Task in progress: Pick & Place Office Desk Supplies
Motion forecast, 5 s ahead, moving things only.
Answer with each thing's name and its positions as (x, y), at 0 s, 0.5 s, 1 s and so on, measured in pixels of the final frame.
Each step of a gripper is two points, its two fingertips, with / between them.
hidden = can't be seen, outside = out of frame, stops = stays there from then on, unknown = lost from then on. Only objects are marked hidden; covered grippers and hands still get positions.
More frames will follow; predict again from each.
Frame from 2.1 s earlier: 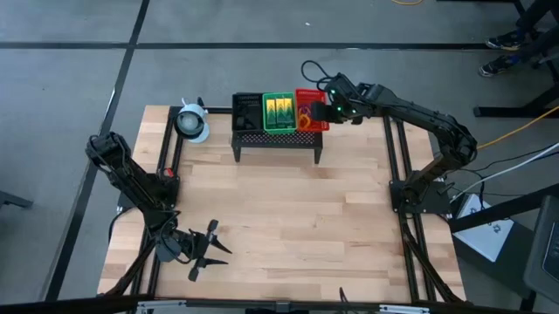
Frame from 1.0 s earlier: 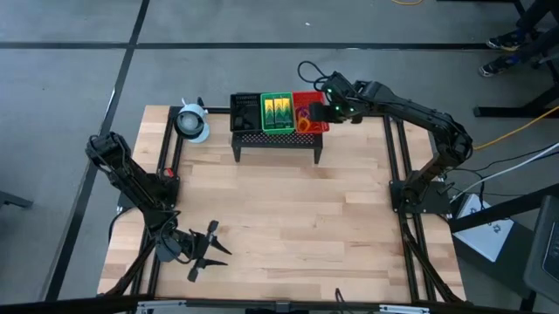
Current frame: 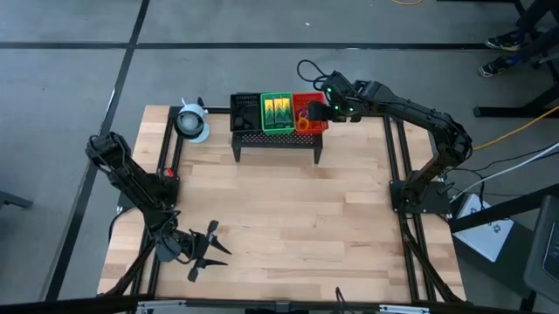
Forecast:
robot's left gripper: (234, 253)/(231, 262) (234, 253)/(231, 262) (235, 250)/(232, 259) (208, 227)/(204, 237) (203, 215)/(199, 225) (179, 246)/(170, 253) (183, 236)/(174, 243) (178, 240)/(169, 246) (179, 234)/(170, 240) (191, 235)/(183, 241) (203, 230)/(196, 237)
robot's right gripper: (317, 117)/(325, 118) (322, 100)/(333, 100) (331, 89)/(342, 85) (333, 168)/(341, 152) (345, 235)/(348, 216) (356, 242)/(361, 225) (349, 222)/(354, 209) (312, 254)/(304, 240) (348, 237)/(340, 223) (354, 228)/(349, 215) (350, 225)/(346, 213)

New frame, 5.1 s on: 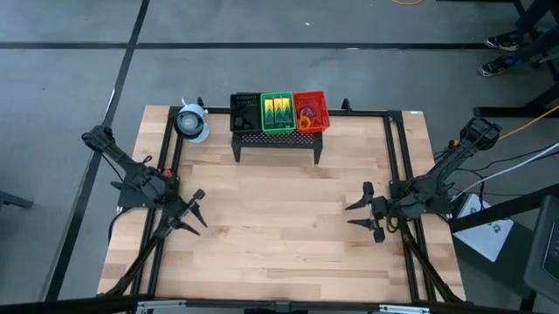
robot's left gripper: (206, 229)/(199, 236) (211, 226)/(205, 233) (211, 226)/(205, 233) (212, 223)/(207, 231) (215, 220)/(209, 227) stops
robot's right gripper: (348, 222)/(345, 210) (352, 232)/(348, 220) (367, 225)/(361, 212) (372, 225)/(365, 213) (367, 229)/(361, 217) stops

